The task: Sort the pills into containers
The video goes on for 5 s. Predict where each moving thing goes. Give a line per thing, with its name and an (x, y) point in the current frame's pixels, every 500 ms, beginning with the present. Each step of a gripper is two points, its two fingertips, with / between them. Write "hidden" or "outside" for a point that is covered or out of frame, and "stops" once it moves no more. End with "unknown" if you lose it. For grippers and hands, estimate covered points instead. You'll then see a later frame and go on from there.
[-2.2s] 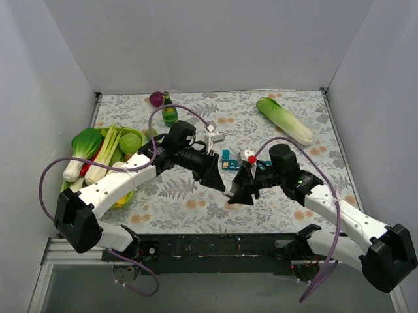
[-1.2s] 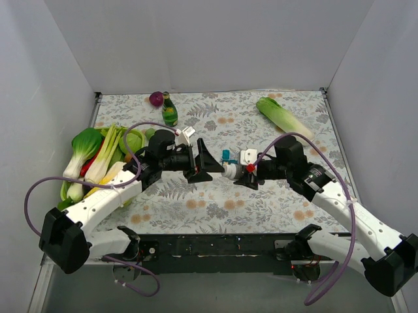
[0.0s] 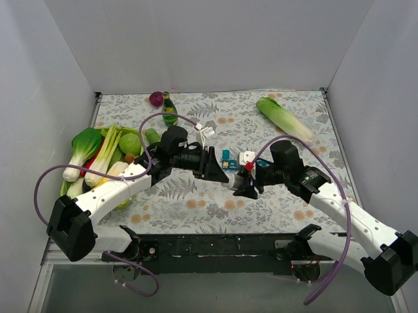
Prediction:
white pill bottle with dark label: (233, 183) (232, 193) (233, 182) (235, 174) (236, 175) (233, 185) (234, 189) (237, 182) (238, 178) (238, 181) (238, 183)
robot's left gripper: (225, 179)/(229, 180) (223, 171)/(226, 189) (217, 165)/(229, 163) (224, 168)/(238, 162) (229, 172)/(236, 169) (229, 176)/(233, 178) (227, 159)/(235, 177) (219, 166)/(232, 165) (227, 174)/(238, 171) (230, 175)/(237, 176) (224, 167)/(236, 179)
robot's right gripper: (232, 193)/(232, 179) (228, 207)/(226, 197) (231, 186)/(231, 172) (235, 185)/(236, 170) (236, 184)/(237, 170) (231, 195)/(231, 181) (230, 202)/(229, 192) (234, 187)/(235, 173) (236, 187)/(237, 173) (236, 188)/(237, 174) (233, 194)/(233, 183)

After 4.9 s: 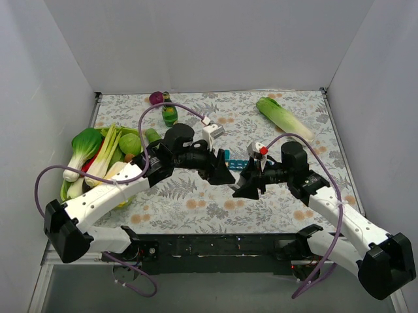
white pill bottle with dark label: (238, 183) (238, 183) (238, 184) (238, 186) (225, 187) (182, 177) (160, 174) (156, 168) stops
robot's left gripper: (226, 172)/(235, 180) (223, 168)/(236, 175) (230, 181)/(235, 182) (229, 182)/(235, 183) (214, 183)/(220, 184) (172, 176)/(181, 175) (152, 174)/(161, 172) (149, 165)/(159, 163) (148, 161)/(169, 157) (173, 154)/(191, 152) (184, 159)/(197, 158)
robot's right gripper: (232, 193)/(232, 182) (233, 194)/(233, 183) (233, 195)/(233, 184) (234, 196)/(234, 184) (237, 202)/(238, 182) (245, 200)/(249, 179) (249, 198)/(254, 176) (251, 196)/(256, 175) (255, 195)/(254, 173) (253, 170)/(250, 153) (252, 172)/(251, 157)

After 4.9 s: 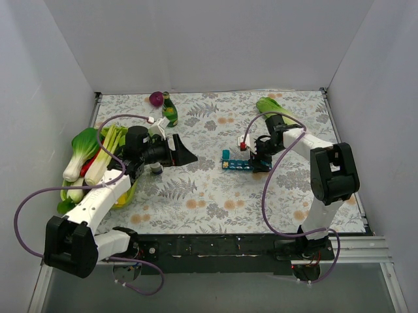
robot's left gripper: (184, 158)/(197, 158) (193, 158)/(198, 156) (206, 154)/(210, 151) (222, 157)/(223, 156) (221, 163)/(221, 163) (223, 158)/(223, 158) (225, 165)/(226, 165) (223, 165)/(224, 165) (224, 155)/(224, 155) (224, 171)/(225, 171) (224, 168)/(225, 168)
robot's right gripper: (252, 172)/(251, 157) (251, 173)/(250, 164) (251, 176)/(250, 166) stops

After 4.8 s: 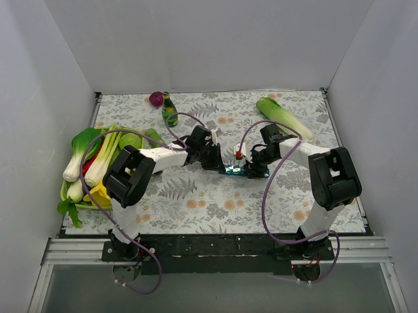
teal weekly pill organizer: (244, 171) (244, 171) (244, 171) (244, 170) (244, 170) (243, 169) (254, 146) (259, 138) (263, 132) stops
robot's left gripper: (224, 170)/(225, 170) (226, 163)/(227, 163) (223, 170)/(224, 170) (222, 162)/(223, 162) (223, 165)/(224, 165) (221, 167)/(222, 167) (194, 140)/(205, 139) (175, 148)/(192, 148) (166, 141)/(188, 142) (159, 144)/(181, 145) (158, 150)/(180, 150)
robot's right gripper: (248, 177)/(247, 168) (248, 177)/(247, 168) (248, 177)/(247, 168) (248, 176)/(247, 168) (247, 176)/(247, 168) (247, 175)/(247, 167) (255, 154)/(258, 147) (263, 140)/(271, 130) (264, 137)/(275, 123) (286, 124)/(300, 111) (292, 133)/(302, 124)

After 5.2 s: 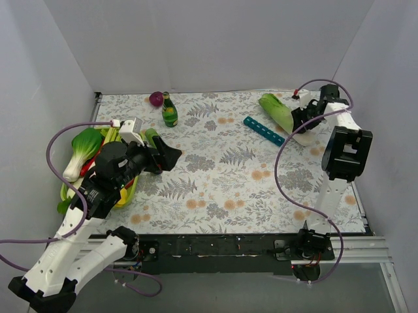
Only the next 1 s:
napa cabbage: (286, 119) (309, 144) (308, 146)
robot's right gripper: (295, 132)/(304, 126) (312, 155)/(326, 153) (311, 144)/(333, 140)

